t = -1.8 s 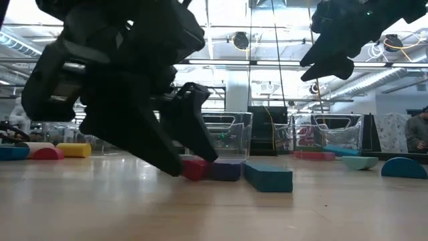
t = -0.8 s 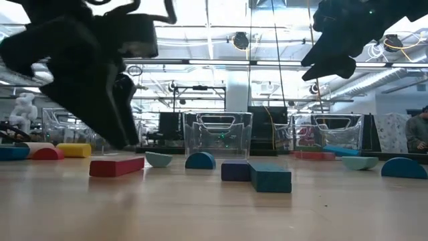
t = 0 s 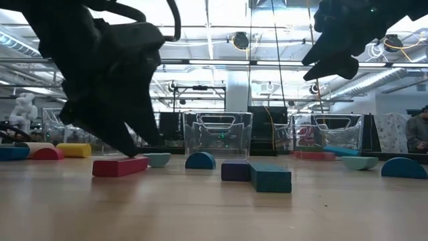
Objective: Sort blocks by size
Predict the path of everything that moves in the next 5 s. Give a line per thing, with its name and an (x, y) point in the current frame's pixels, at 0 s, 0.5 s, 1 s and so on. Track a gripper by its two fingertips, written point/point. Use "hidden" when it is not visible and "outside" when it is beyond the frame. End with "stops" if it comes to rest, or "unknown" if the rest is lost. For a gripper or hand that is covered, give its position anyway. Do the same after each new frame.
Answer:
red rectangular block: (120, 166) (116, 166) (113, 165) (117, 166) (142, 154) (202, 110) (233, 81) (240, 70) (248, 65) (271, 71) (294, 77)
robot's left gripper: (131, 161)/(152, 150) (131, 140)/(146, 136) (118, 160)/(136, 164) (120, 170)/(126, 176) (152, 156)/(153, 159) (214, 112)/(217, 104) (243, 88)/(246, 77) (253, 71)/(256, 57) (254, 70)/(257, 53) (219, 86)/(225, 74) (215, 78)/(219, 68)
robot's right gripper: (303, 65)/(305, 78) (303, 76)/(305, 88) (302, 77)/(304, 89) (302, 77)/(304, 88) (294, 84)/(289, 89) (285, 72)/(269, 66) (266, 75)/(252, 63) (261, 74)/(251, 64) (260, 67)/(256, 64) (269, 68)/(269, 66) (299, 78)/(300, 78)

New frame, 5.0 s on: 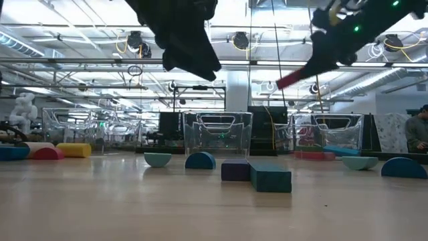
red rectangular block: (294, 77) (302, 112) (307, 142) (300, 151) stops
purple rectangular block: (236, 170) (236, 170) (236, 170) (236, 170) (236, 170) (235, 170) (234, 169) (241, 159) (272, 105) (276, 98) (282, 92)
robot's left gripper: (215, 78)/(219, 68) (210, 115)/(212, 112) (211, 132)/(210, 132) (230, 116)/(220, 120) (235, 141)/(213, 153) (242, 163)/(215, 172) (220, 171)/(196, 178) (219, 170)/(211, 173) (258, 109)/(257, 110) (262, 102)/(263, 103) (270, 96)/(272, 97)
robot's right gripper: (299, 78)/(300, 78) (309, 113)/(311, 113) (308, 122)/(314, 123) (304, 86)/(308, 92) (310, 74)/(311, 84) (313, 81)/(314, 90) (311, 82)/(313, 90) (307, 70)/(308, 78) (317, 78)/(310, 83) (300, 75)/(289, 80) (289, 83)/(283, 86)

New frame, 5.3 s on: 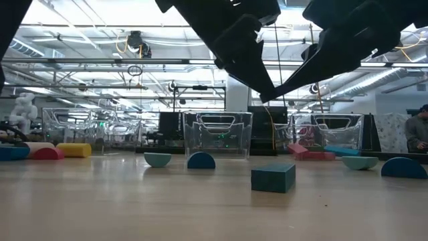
purple rectangular block: (286, 88) (287, 88) (290, 90) (312, 90) (318, 120) (321, 147) (327, 151) stops
teal rectangular block: (274, 178) (274, 178) (274, 178) (274, 178) (274, 178) (274, 178) (274, 178) (274, 178) (259, 176) (235, 172) (235, 157)
robot's left gripper: (273, 94)/(275, 94) (269, 96)/(274, 94) (259, 103)/(270, 101) (257, 104)/(269, 102) (260, 101)/(272, 96) (256, 106)/(279, 92) (245, 141)/(281, 123) (255, 174)/(299, 163) (211, 192)/(242, 203) (209, 193)/(228, 206) (226, 182)/(234, 186)
robot's right gripper: (289, 85)/(285, 87) (286, 82)/(284, 83) (292, 86)/(293, 86) (312, 88)/(315, 86) (315, 119)/(318, 118) (310, 120)/(315, 121) (310, 92)/(315, 95) (313, 93)/(318, 97) (318, 95)/(323, 97) (304, 75)/(307, 78) (311, 61)/(309, 64)

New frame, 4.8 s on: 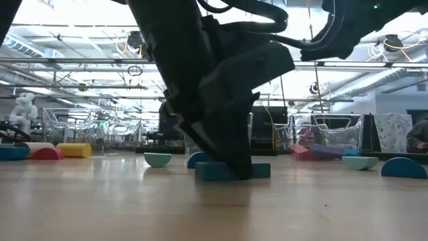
teal rectangular block: (233, 171) (239, 137) (267, 90) (288, 78) (290, 74) (292, 70) (294, 66) (302, 61) (310, 80) (310, 113) (310, 135)
robot's left gripper: (217, 195)/(225, 201) (237, 147)/(244, 146) (272, 92)/(280, 84) (289, 85)/(297, 74) (299, 77)/(307, 65) (300, 75)/(308, 63) (285, 84)/(299, 65) (199, 57)/(207, 54) (161, 76)/(166, 76) (132, 95)/(136, 97) (97, 118)/(101, 122)
robot's right gripper: (301, 55)/(302, 60) (329, 58)/(322, 63) (329, 82)/(317, 79) (327, 93)/(311, 81) (316, 83)/(302, 68) (305, 83)/(299, 76) (297, 75)/(295, 73) (299, 51)/(300, 50) (307, 87)/(309, 87) (312, 116)/(313, 117) (306, 124)/(312, 125)

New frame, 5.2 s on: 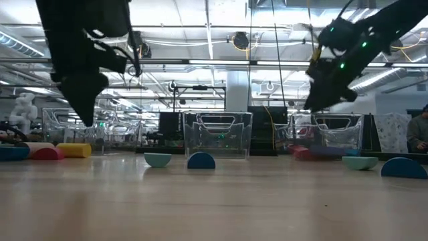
robot's left gripper: (85, 121)/(89, 126) (53, 127)/(61, 132) (64, 134)/(59, 140) (72, 138)/(69, 142) (144, 113)/(148, 109) (174, 88)/(179, 81) (187, 118)/(192, 116) (192, 117)/(197, 114) stops
robot's right gripper: (304, 110)/(310, 112) (301, 83)/(305, 90) (299, 78)/(302, 85) (296, 71)/(298, 79) (316, 85)/(313, 94) (345, 119)/(345, 128) (375, 140)/(369, 145) (365, 158)/(371, 162) (357, 165)/(361, 167) (369, 148)/(357, 147) (369, 154)/(339, 147)

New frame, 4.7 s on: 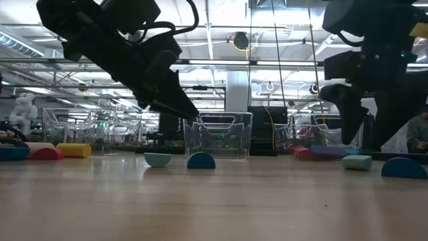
mint green half-round block: (357, 162) (357, 162) (356, 162) (340, 150) (289, 108) (258, 85) (245, 83) (228, 105) (218, 130) (216, 144) (215, 149)
robot's left gripper: (192, 117)/(198, 114) (192, 117)/(197, 114) (192, 117)/(197, 114) (192, 117)/(197, 114) (188, 122)/(194, 119) (182, 128)/(187, 124) (173, 129)/(179, 127) (168, 133)/(174, 132) (167, 134)/(172, 133) (165, 133)/(170, 133) (162, 136)/(167, 137)
robot's right gripper: (371, 147)/(347, 143) (372, 162)/(341, 156) (371, 171)/(351, 167) (345, 159)/(335, 157) (283, 110)/(279, 109) (254, 88)/(253, 87) (239, 85)/(241, 84) (226, 108)/(229, 109) (215, 131)/(217, 132) (214, 144)/(217, 144) (213, 130)/(217, 130)

